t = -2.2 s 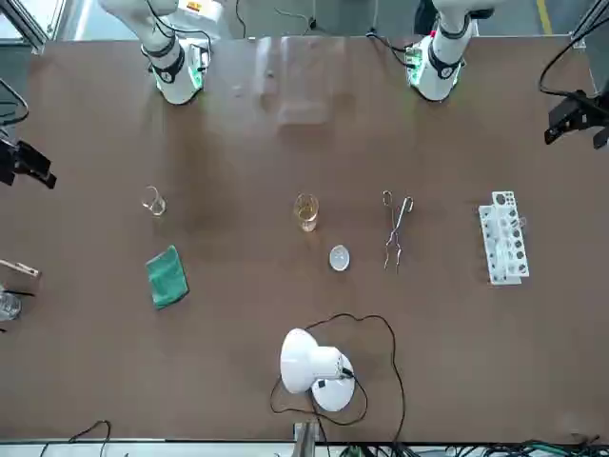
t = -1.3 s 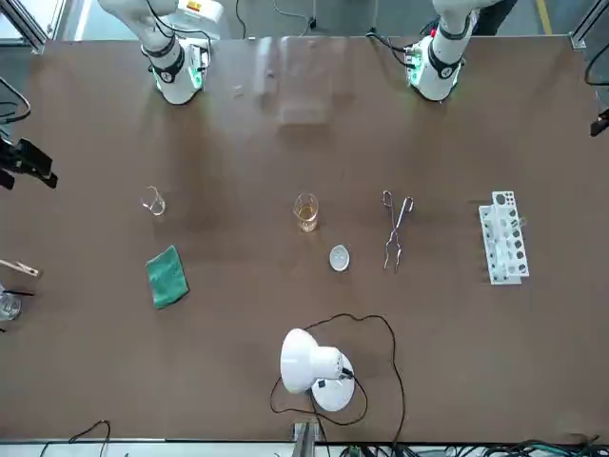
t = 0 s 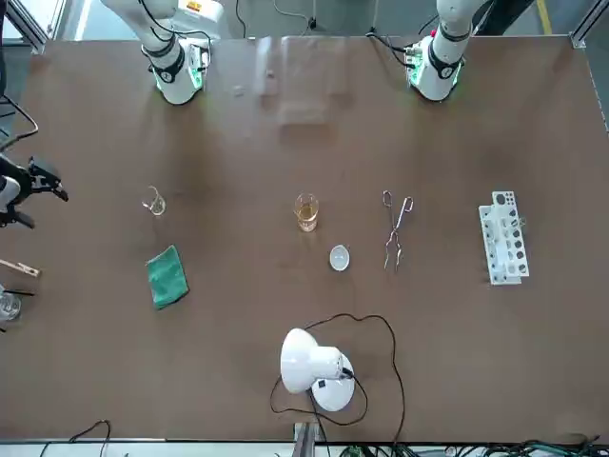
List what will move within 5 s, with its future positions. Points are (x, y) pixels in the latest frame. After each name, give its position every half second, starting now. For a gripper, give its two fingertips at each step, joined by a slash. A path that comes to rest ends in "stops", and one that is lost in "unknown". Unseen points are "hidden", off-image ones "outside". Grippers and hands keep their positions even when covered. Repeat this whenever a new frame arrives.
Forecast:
left gripper: (67, 199)/(33, 227) (84, 208)/(59, 239) (97, 217)/(79, 251) (115, 212)/(103, 247) (125, 205)/(117, 240) (131, 200)/(125, 234) (136, 197)/(131, 229) (141, 192)/(138, 224) (147, 186)/(144, 218) (150, 185)/(148, 217) (154, 184)/(154, 216)
right gripper: outside (604, 128)/(600, 173) (578, 183)/(583, 226) (555, 188)/(562, 230) (533, 201)/(543, 238) (521, 210)/(531, 242) (515, 215)/(522, 243) (510, 219)/(515, 242) (506, 223)/(509, 242) (506, 226)/(508, 239) (507, 225)/(509, 237)

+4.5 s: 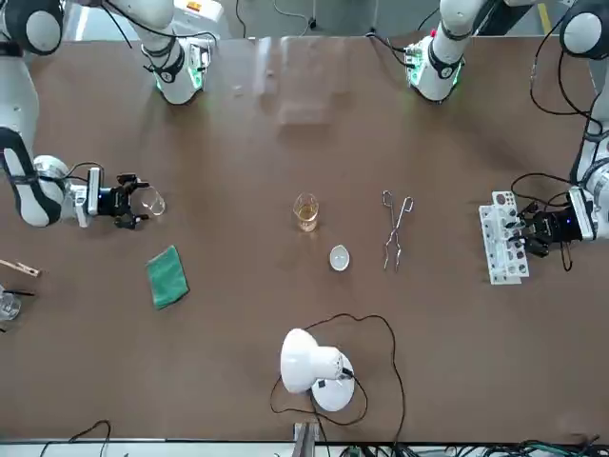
small clear glass beaker: (153, 201) (153, 201) (153, 201) (153, 201) (153, 200) (153, 200) (152, 198) (154, 198) (162, 203) (183, 215) (207, 220)
glass test tube: (512, 228) (512, 228) (512, 228) (512, 227) (515, 226) (518, 225) (522, 225) (525, 225) (511, 230) (480, 236) (450, 244)
left gripper: (150, 185)/(148, 217) (154, 184)/(154, 216) (158, 184)/(159, 216) (162, 184)/(163, 214) (162, 187)/(164, 211) (163, 190)/(165, 208) (162, 191)/(164, 207) (165, 193)/(167, 208) (173, 197)/(174, 213) (195, 208)/(195, 223) (218, 213)/(218, 229)
right gripper: (506, 226)/(508, 239) (507, 225)/(509, 237) (508, 224)/(510, 235) (509, 223)/(512, 233) (512, 220)/(515, 229) (515, 216)/(518, 226) (518, 215)/(521, 225) (522, 214)/(525, 224) (506, 219)/(508, 230) (475, 225)/(476, 237) (442, 234)/(443, 246)

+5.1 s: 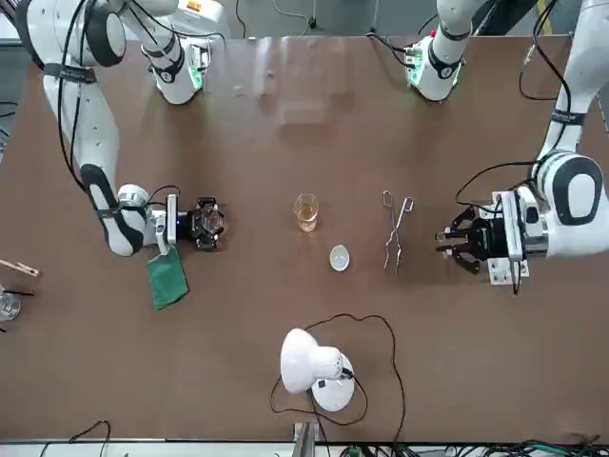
small clear glass beaker: (212, 221) (224, 217) (236, 214) (245, 212) (246, 213) stops
glass test tube: (444, 246) (406, 237) (368, 228) (342, 219) (340, 214) (338, 206) stops
left gripper: (223, 214)/(223, 230) (235, 211)/(234, 227) (247, 208)/(246, 224) (256, 207)/(255, 223) (258, 208)/(257, 224) stops
right gripper: (436, 236)/(437, 248) (398, 228)/(400, 240) (361, 220)/(363, 231) (334, 210)/(335, 221) (330, 204)/(330, 215) (326, 200)/(327, 209) (322, 199)/(324, 206) (322, 200)/(323, 209) stops

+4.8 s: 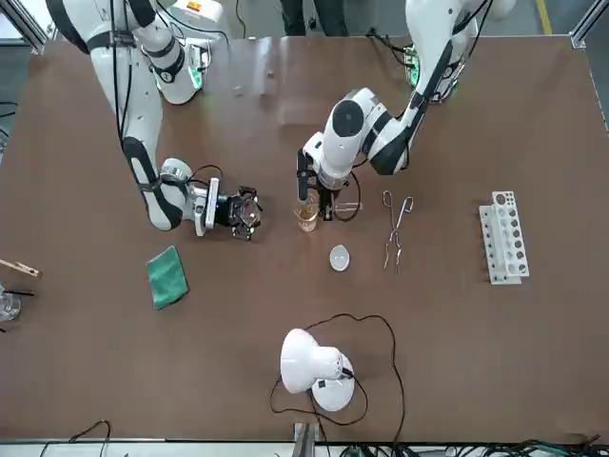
small clear glass beaker: (250, 212) (250, 213) (250, 213) (250, 213) (250, 213) (250, 213) (250, 213) (250, 213) (255, 212) (266, 206) (279, 200)
glass test tube: (335, 207) (336, 206) (337, 205) (338, 204) (338, 202) (338, 200) (337, 197) (348, 224) (387, 257) (435, 256) (480, 235)
left gripper: (262, 208)/(260, 224) (262, 208)/(260, 224) (262, 208)/(260, 224) (262, 208)/(260, 225) (262, 208)/(260, 225) (262, 208)/(260, 225) (262, 208)/(260, 225) (262, 208)/(260, 225) (267, 206)/(264, 222) (278, 200)/(274, 218) (291, 193)/(284, 213)
right gripper: (323, 204)/(324, 213) (323, 203)/(324, 213) (323, 202)/(324, 213) (323, 202)/(324, 212) (322, 201)/(323, 210) (321, 200)/(322, 209) (318, 198)/(319, 208) (333, 225)/(335, 236) (372, 252)/(374, 263) (420, 247)/(423, 259) (468, 226)/(471, 238)

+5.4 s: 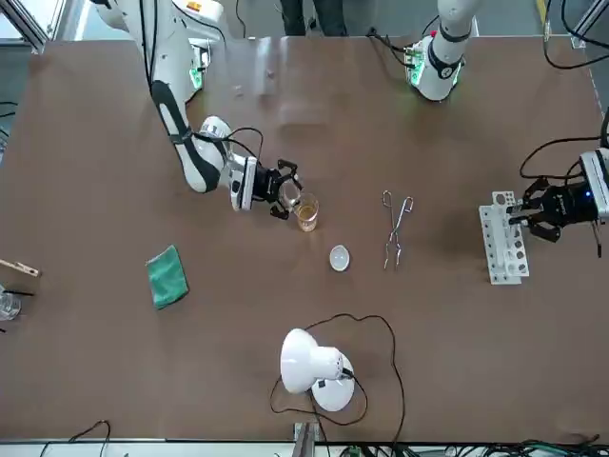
small clear glass beaker: (290, 194) (295, 190) (303, 180) (305, 176) (306, 177) stops
glass test tube: (517, 219) (523, 222) (533, 231) (530, 225) (526, 220) (524, 220) (521, 220) (518, 222) (514, 225) stops
left gripper: (302, 187)/(292, 208) (306, 182)/(298, 204) (315, 171)/(308, 192) (317, 168)/(311, 189) stops
right gripper: (507, 209)/(510, 221) (513, 212)/(517, 224) (530, 222)/(534, 232) (526, 214)/(530, 225) (524, 210)/(528, 221) (521, 211)/(525, 221) (519, 213)/(523, 223) (517, 216)/(520, 226) (513, 220)/(516, 229) (509, 221)/(513, 231) (506, 222)/(509, 232)

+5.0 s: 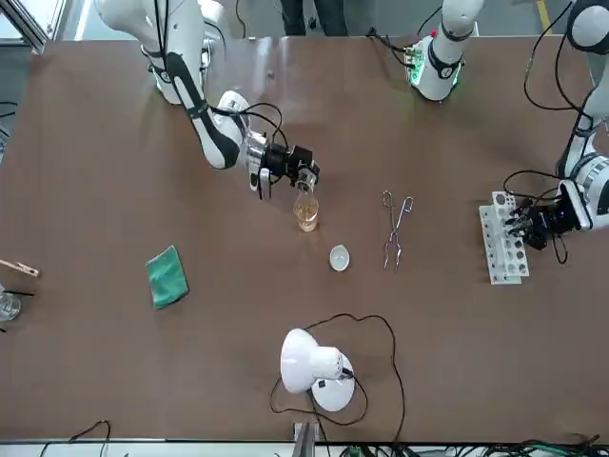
small clear glass beaker: (306, 182) (306, 183) (306, 185) (305, 188) (305, 189) (305, 191) (305, 192) (304, 193) (304, 193) (303, 193) (299, 196)
left gripper: (319, 170)/(313, 185) (319, 172)/(313, 185) (319, 173)/(313, 186) (318, 176)/(313, 187) (318, 178)/(313, 187) (318, 179)/(313, 186) (318, 180)/(313, 186) (318, 181)/(313, 186) (319, 181)/(313, 185) (316, 181)/(311, 187) (309, 185)/(302, 194)
right gripper: (506, 222)/(509, 232) (507, 220)/(513, 238) (508, 211)/(517, 245) (534, 199)/(545, 236) (560, 205)/(574, 244) (560, 206)/(573, 252) (539, 209)/(557, 258) (509, 215)/(535, 260) (499, 224)/(536, 252) (500, 222)/(539, 235) (503, 207)/(542, 217)

